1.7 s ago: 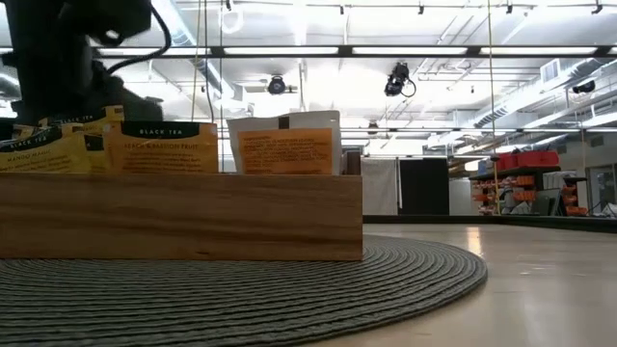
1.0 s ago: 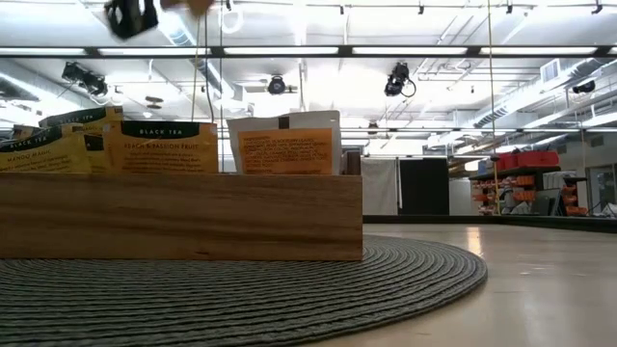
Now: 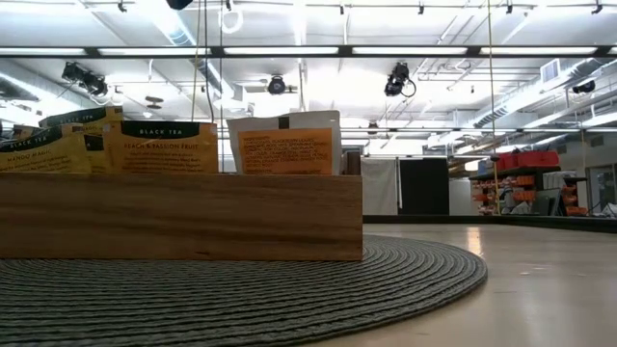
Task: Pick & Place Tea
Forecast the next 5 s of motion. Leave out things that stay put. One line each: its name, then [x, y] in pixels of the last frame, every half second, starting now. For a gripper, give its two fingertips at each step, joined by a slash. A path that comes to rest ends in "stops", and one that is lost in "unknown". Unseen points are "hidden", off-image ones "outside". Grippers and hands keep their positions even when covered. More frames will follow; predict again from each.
robot's left gripper: outside outside outside outside outside outside outside outside [276, 8]/outside [272, 31]/[273, 8] [272, 21]/[272, 19]
robot's right gripper: outside outside outside outside outside outside outside [310, 7]/[310, 7] [294, 19]/[294, 19] [289, 12]/[289, 12] [285, 9]/[285, 9]

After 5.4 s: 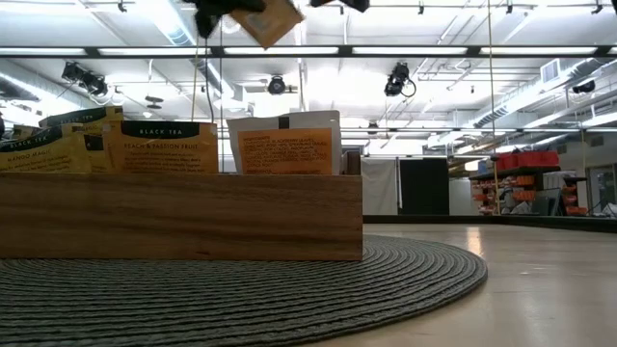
robot's left gripper: [264, 9]/[264, 9] outside outside outside outside outside outside outside outside outside outside
robot's right gripper: outside/[312, 5] outside outside outside outside outside outside outside outside outside outside

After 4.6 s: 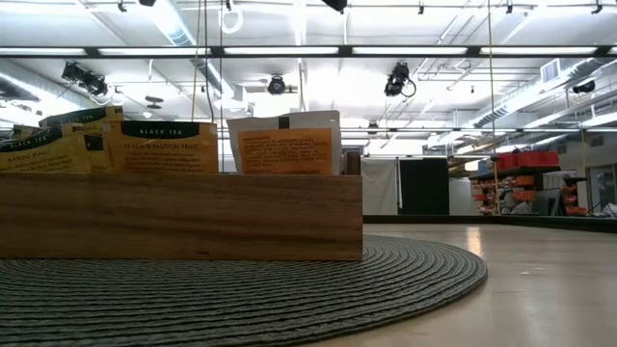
orange tea packet: hidden hidden [205, 112] [190, 134] [184, 164] [182, 177] [181, 180] stops
robot's left gripper: outside [192, 15]/[192, 15] [194, 83]/[194, 82] [167, 109]/[167, 109] [167, 118]/[166, 117] [173, 130]/[161, 119] [189, 55]/[172, 26] outside outside stops
robot's right gripper: outside outside outside outside outside [296, 6]/[301, 29] [274, 134]/[287, 146] [267, 197]/[279, 197] [269, 215]/[275, 209] [271, 231]/[275, 226] [280, 222]/[280, 222]

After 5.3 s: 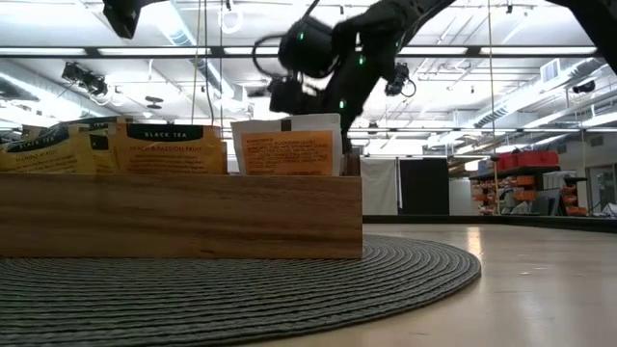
orange tea packet: hidden hidden hidden hidden hidden hidden hidden hidden hidden [203, 0] [217, 34]
robot's left gripper: outside outside outside outside outside outside outside outside outside outside [192, 9]/[192, 9]
robot's right gripper: [286, 195]/[286, 195] [258, 71]/[258, 71] [251, 3]/[251, 3] outside outside outside outside outside outside outside outside

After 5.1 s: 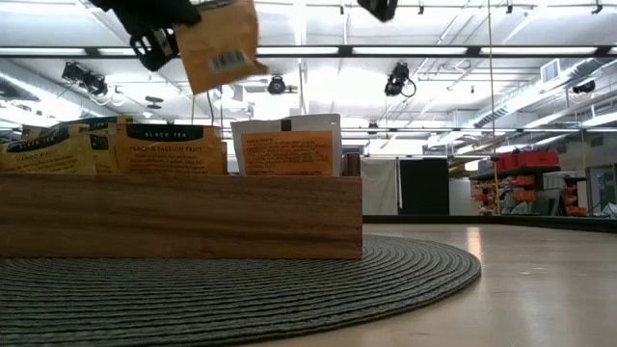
orange tea packet: [220, 42] [210, 88] [199, 133] [197, 152] [194, 167] [191, 181] stops
robot's left gripper: [199, 23]/[199, 23] [207, 87]/[207, 87] [184, 114]/[184, 113] [180, 131]/[180, 131] [180, 133]/[179, 132] [186, 129]/[167, 109] [234, 2]/outside outside outside outside [140, 23]/[139, 22]
robot's right gripper: outside outside outside outside outside outside outside [398, 21]/[398, 21] [402, 37]/[402, 38] [420, 51]/[420, 52] [404, 36]/[404, 37]

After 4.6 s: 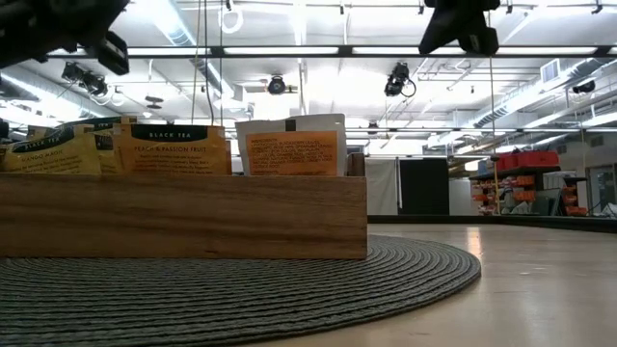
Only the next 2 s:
robot's left gripper: outside [144, 27]/[144, 27] [151, 39]/[150, 38] [155, 43]/[154, 41] [155, 43]/[154, 41]
robot's right gripper: [421, 53]/[421, 53] [412, 44]/[412, 45] [436, 57]/[436, 57] [465, 54]/[465, 54] [499, 4]/[499, 4]

